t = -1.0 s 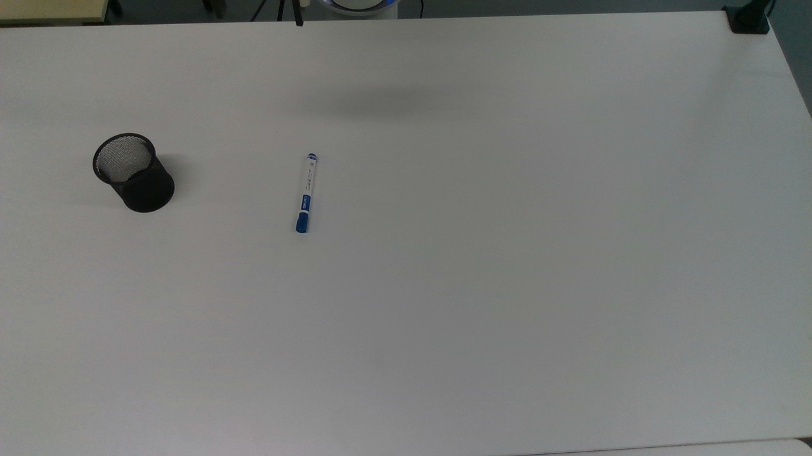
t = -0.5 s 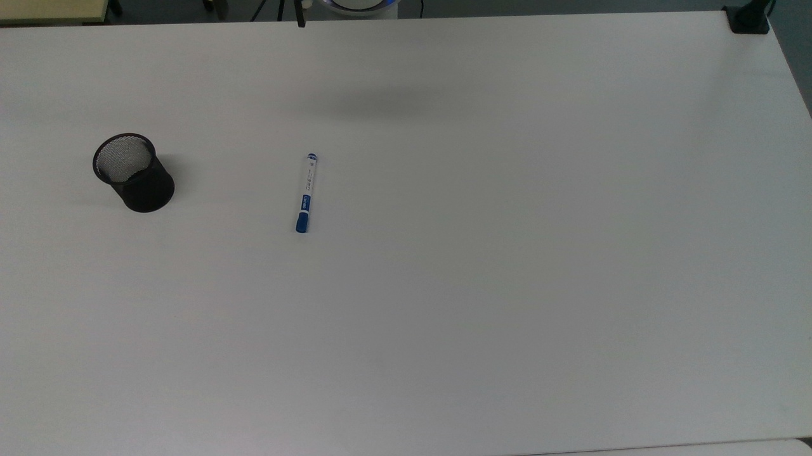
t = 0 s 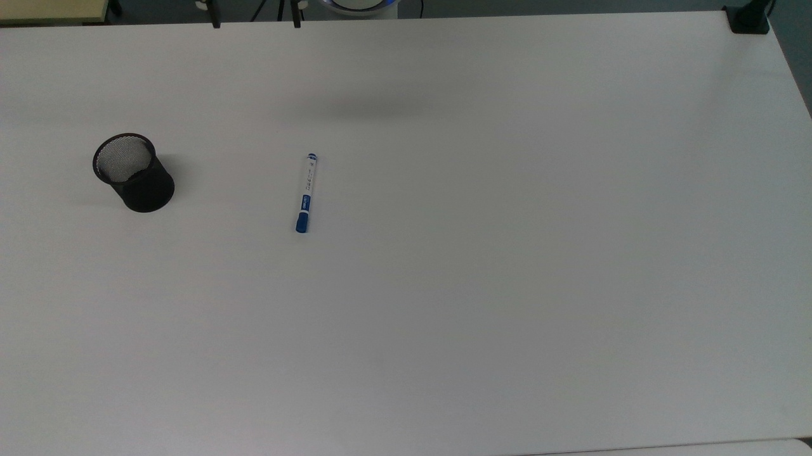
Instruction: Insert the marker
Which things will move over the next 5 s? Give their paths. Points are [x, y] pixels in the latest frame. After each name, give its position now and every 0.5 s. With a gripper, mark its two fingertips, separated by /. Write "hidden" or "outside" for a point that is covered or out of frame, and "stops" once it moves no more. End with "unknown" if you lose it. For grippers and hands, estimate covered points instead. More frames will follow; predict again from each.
blue and white marker: [307, 194] [307, 194] [307, 194] [307, 194] [306, 193] [245, 163] [146, 132] [106, 146] [97, 167] [128, 173] [132, 174]
gripper: [219, 24]/[293, 24] [219, 129]/[283, 129] [242, 190]/[297, 199] [273, 213]/[315, 221] [297, 226]/[310, 228] [224, 192]/[235, 196] [115, 152]/[126, 156] [54, 153]/[65, 158] [64, 180]/[74, 184] [40, 159]/[83, 179] [72, 97]/[131, 121]

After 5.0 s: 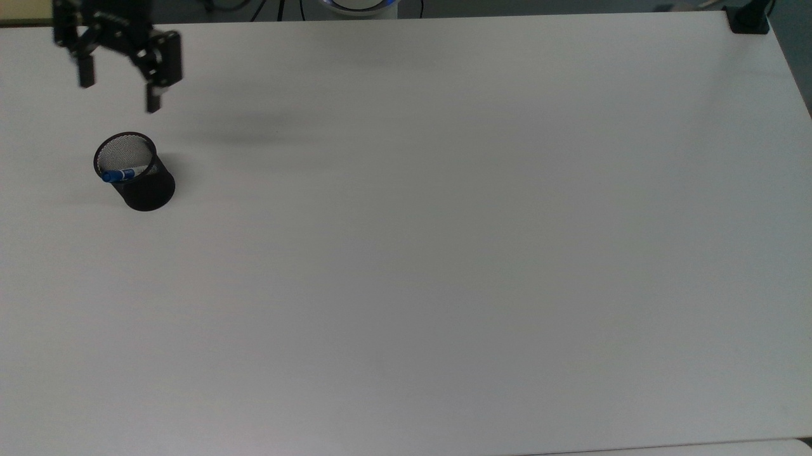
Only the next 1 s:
gripper: [83, 91]/[144, 114] [194, 27]/[261, 42] [235, 44]/[306, 52]

